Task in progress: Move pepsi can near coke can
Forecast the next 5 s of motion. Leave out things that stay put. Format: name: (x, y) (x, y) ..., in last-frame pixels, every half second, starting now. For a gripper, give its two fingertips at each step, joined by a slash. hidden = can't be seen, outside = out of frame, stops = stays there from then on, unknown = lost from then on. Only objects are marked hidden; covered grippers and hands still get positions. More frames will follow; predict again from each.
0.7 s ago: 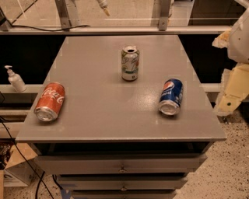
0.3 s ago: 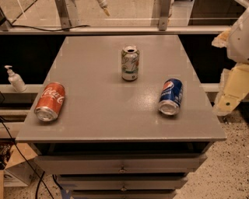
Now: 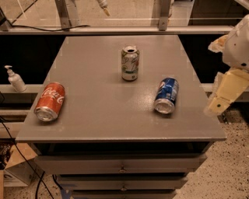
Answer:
blue Pepsi can: (166, 96) (169, 96) (168, 96) (167, 96) (162, 94) (161, 92) (161, 89) (161, 87) (161, 86) (145, 73) (133, 72)
robot gripper: (208, 112)/(210, 47) (204, 111)/(210, 50) (187, 113)/(196, 59) (165, 115)/(175, 69) (153, 114)/(163, 73) (150, 111)/(161, 72) (150, 106)/(159, 72) (150, 102)/(157, 73) (149, 101)/(157, 73) (137, 87)/(143, 62) (127, 85)/(132, 61)

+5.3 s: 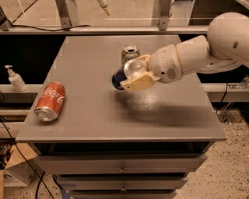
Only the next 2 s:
blue Pepsi can: (127, 75) (108, 73) (93, 79) (86, 83) (80, 88)
robot gripper: (123, 85)/(128, 63) (104, 82)/(109, 61) (89, 86)/(93, 65) (84, 91)/(88, 70) (83, 99)/(85, 74)

